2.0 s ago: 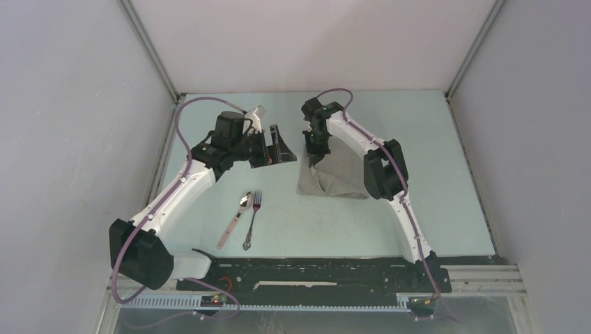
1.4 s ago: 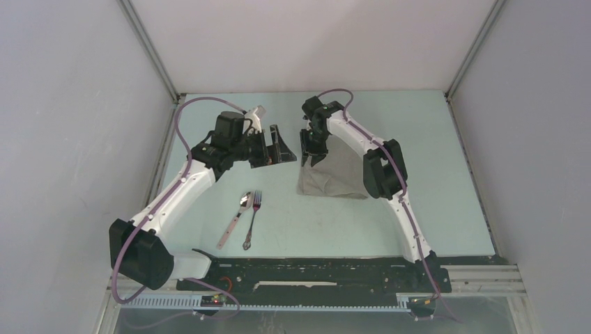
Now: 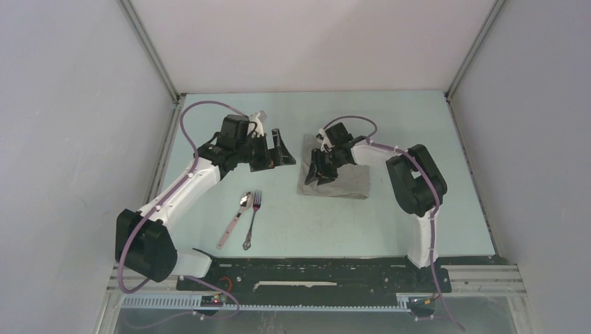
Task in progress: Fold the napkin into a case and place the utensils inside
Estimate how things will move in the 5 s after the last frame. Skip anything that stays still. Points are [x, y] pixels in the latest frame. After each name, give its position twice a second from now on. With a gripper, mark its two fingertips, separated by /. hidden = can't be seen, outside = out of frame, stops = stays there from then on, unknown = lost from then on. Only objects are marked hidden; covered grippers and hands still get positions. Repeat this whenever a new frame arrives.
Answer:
robot's left gripper: [274, 166]/[294, 161] [274, 166]/[294, 161] [273, 165]/[293, 161] [273, 166]/[293, 161] [273, 166]/[293, 161] [273, 166]/[293, 161] [273, 166]/[293, 161] [285, 165]/[303, 159] [308, 177]/[319, 171] [304, 182]/[318, 175] [302, 190]/[316, 184]
robot's right gripper: [306, 183]/[313, 185] [303, 186]/[308, 185] [305, 189]/[312, 186] [308, 188]/[311, 187] [311, 186]/[311, 186] [307, 183]/[307, 183] [306, 185]/[306, 185] [321, 182]/[333, 184] [343, 182]/[355, 190] [351, 183]/[365, 193] [350, 185]/[363, 196]

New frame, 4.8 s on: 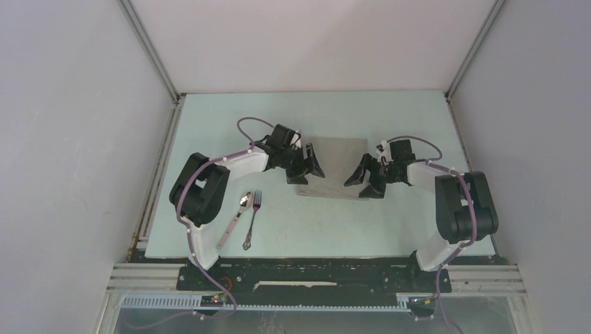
robot's left gripper: [308, 182]/[323, 176] [303, 178]/[320, 171] [313, 145]/[326, 134] [308, 141]/[319, 128] [312, 136]/[323, 122] [302, 136]/[315, 123] [308, 159]/[323, 148] [296, 164]/[313, 153] [304, 187]/[319, 177] [296, 187]/[313, 178] [286, 177]/[305, 172]
robot's right gripper: [346, 184]/[359, 194] [353, 171]/[367, 182] [343, 135]/[353, 147] [360, 130]/[368, 144] [346, 125]/[353, 138] [360, 130]/[369, 144] [348, 153]/[358, 167] [360, 155]/[371, 169] [342, 181]/[352, 194] [362, 188]/[376, 200] [356, 201]/[363, 208]

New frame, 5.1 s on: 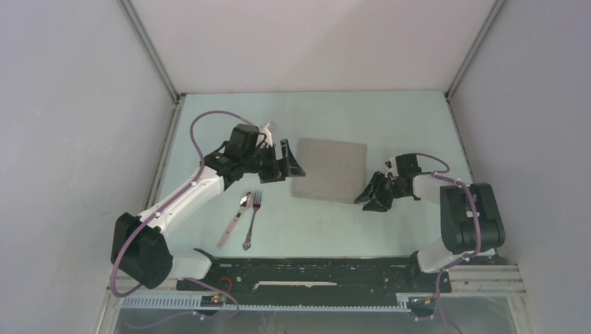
grey cloth napkin: [330, 171] [330, 171] [338, 175] [363, 168] [363, 168] [363, 168] [362, 172] [362, 175] [364, 182] stops
robot's left gripper: [285, 178]/[304, 173] [284, 180]/[303, 175] [283, 184]/[302, 179] [291, 180]/[310, 172] [310, 168]/[328, 166] [315, 177]/[327, 176] [323, 178]/[325, 178] [334, 205]/[334, 205] [331, 209]/[340, 205] [333, 212]/[338, 210] [331, 214]/[338, 211]
robot's right gripper: [356, 201]/[363, 208] [360, 203]/[360, 204] [375, 204]/[375, 204] [403, 155]/[410, 157] [375, 177]/[389, 183] [376, 185]/[393, 191] [377, 189]/[392, 197] [387, 193]/[401, 206] [398, 197]/[410, 208] [405, 201]/[411, 207] [403, 200]/[409, 204]

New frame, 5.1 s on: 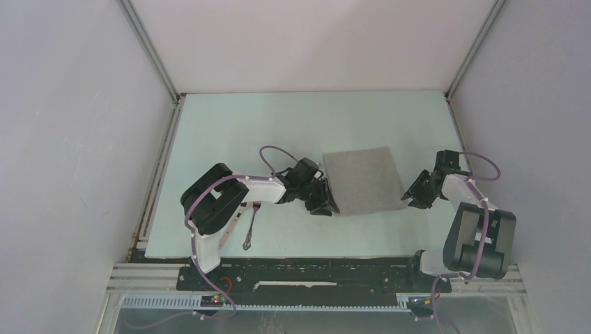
robot's left gripper: [331, 214]/[338, 211] [332, 212]/[344, 208] [331, 204]/[349, 199] [340, 205]/[354, 198] [348, 207]/[356, 204] [340, 217]/[346, 215] [337, 218]/[343, 217] [332, 219]/[338, 217] [306, 217]/[317, 212] stops
robot's right gripper: [403, 199]/[409, 204] [402, 199]/[407, 203] [401, 199]/[405, 202] [401, 198]/[404, 201] [404, 198]/[406, 200] [403, 199]/[406, 202] [404, 201]/[404, 201] [368, 181]/[368, 181] [337, 165]/[337, 165] [330, 162]/[330, 162] [328, 158]/[329, 158]

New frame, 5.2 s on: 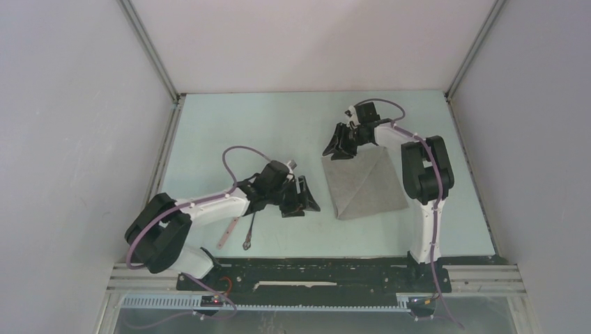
robot's left gripper: [305, 213]/[319, 208] [344, 197]/[347, 196] [342, 208]/[343, 208] [344, 207]/[349, 205] [345, 214]/[348, 213] [340, 216]/[343, 215] [337, 211]/[348, 208] [284, 186]/[297, 183] [276, 205]/[289, 202] stops
robot's right gripper: [324, 154]/[331, 158] [362, 143]/[370, 151] [361, 148]/[368, 155] [365, 146]/[372, 153] [366, 148]/[372, 157] [370, 142]/[375, 151] [380, 129]/[388, 138] [337, 193]/[347, 192] [335, 213]/[340, 212] stops

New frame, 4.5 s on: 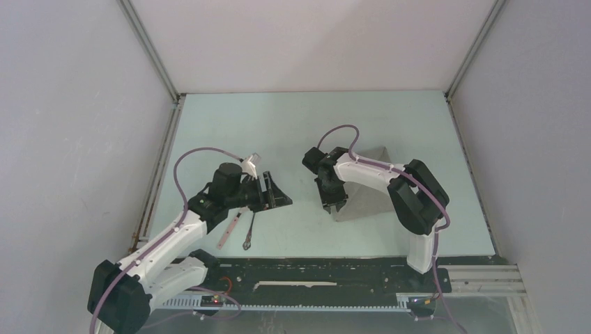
grey cloth napkin: [364, 184] [364, 184] [364, 184] [364, 184] [364, 184] [365, 184] [366, 183] [366, 183] [366, 183] [366, 183] [351, 185]
robot's left gripper: [278, 204]/[291, 201] [279, 204]/[291, 200] [278, 203]/[290, 199] [277, 205]/[289, 200] [285, 204]/[297, 194] [305, 194]/[312, 178] [319, 182]/[326, 167] [325, 176]/[330, 166] [328, 170]/[331, 165] [328, 175]/[332, 168] [325, 170]/[325, 170]
robot's right gripper: [331, 211]/[337, 210] [331, 213]/[338, 211] [332, 215]/[341, 213] [341, 213]/[341, 213] [340, 212]/[340, 212] [341, 208]/[341, 208] [343, 206]/[343, 206] [343, 205]/[343, 205] [344, 205]/[344, 205] [345, 204]/[345, 204] [339, 206]/[339, 206]

